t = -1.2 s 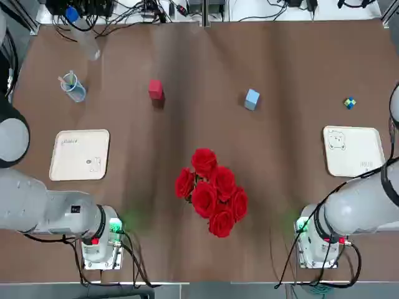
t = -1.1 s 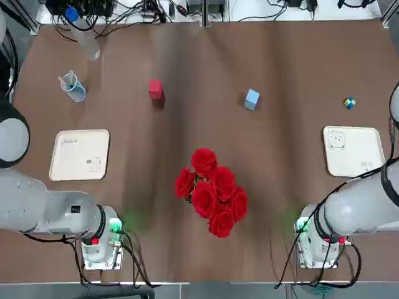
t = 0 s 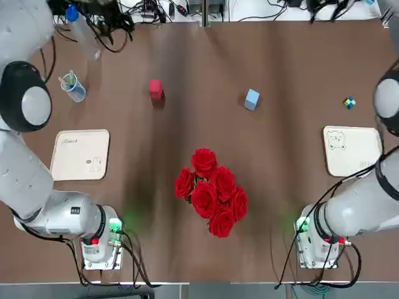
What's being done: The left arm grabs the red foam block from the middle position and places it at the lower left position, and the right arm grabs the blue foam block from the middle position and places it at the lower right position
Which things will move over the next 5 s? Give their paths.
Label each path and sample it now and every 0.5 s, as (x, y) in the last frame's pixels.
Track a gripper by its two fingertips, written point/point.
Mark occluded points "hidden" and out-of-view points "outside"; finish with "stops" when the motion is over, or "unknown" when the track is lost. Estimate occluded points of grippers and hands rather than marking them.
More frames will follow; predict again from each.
red foam block: (156, 89) (156, 89) (156, 89) (156, 89) (151, 89) (126, 80) (98, 96) (73, 130) (67, 143) stops
blue foam block: (252, 100) (252, 100) (252, 100) (252, 100) (252, 100) (252, 100) (252, 100) (252, 100) (252, 99) (270, 75) (313, 61)
left gripper: (112, 44)/(132, 40) (136, 69)/(154, 66) (145, 81)/(162, 80) (147, 86)/(163, 86) (144, 87)/(158, 87) (118, 78)/(133, 76) (89, 93)/(105, 91) (65, 129)/(81, 126) (55, 142)/(75, 138) (51, 117)/(73, 112) (45, 72)/(68, 66)
right gripper: (311, 22)/(332, 21) (279, 51)/(298, 53) (269, 61)/(288, 64) (267, 67)/(286, 72) (258, 73)/(275, 80) (249, 82)/(264, 90) (245, 90)/(260, 98) (245, 94)/(259, 102) (245, 97)/(257, 103) (263, 72)/(277, 77) (306, 57)/(321, 59)

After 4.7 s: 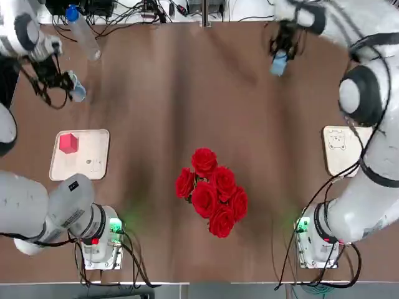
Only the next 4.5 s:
blue foam block: (279, 64) (336, 60) (358, 77) (377, 115) (373, 138) (367, 144) stops
left gripper: (49, 105)/(71, 99) (42, 50)/(65, 44) (52, 27)/(75, 21) (53, 19)/(77, 15) (53, 19)/(77, 14) (54, 18)/(78, 13) (56, 17)/(80, 13) stops
right gripper: (272, 59)/(287, 64) (329, 55)/(344, 57) (351, 74)/(365, 73) (371, 115)/(383, 110) (368, 139)/(378, 133) (364, 143)/(374, 133) (375, 96)/(390, 89) (357, 40)/(379, 33) (340, 7)/(364, 5) (335, 6)/(360, 5)

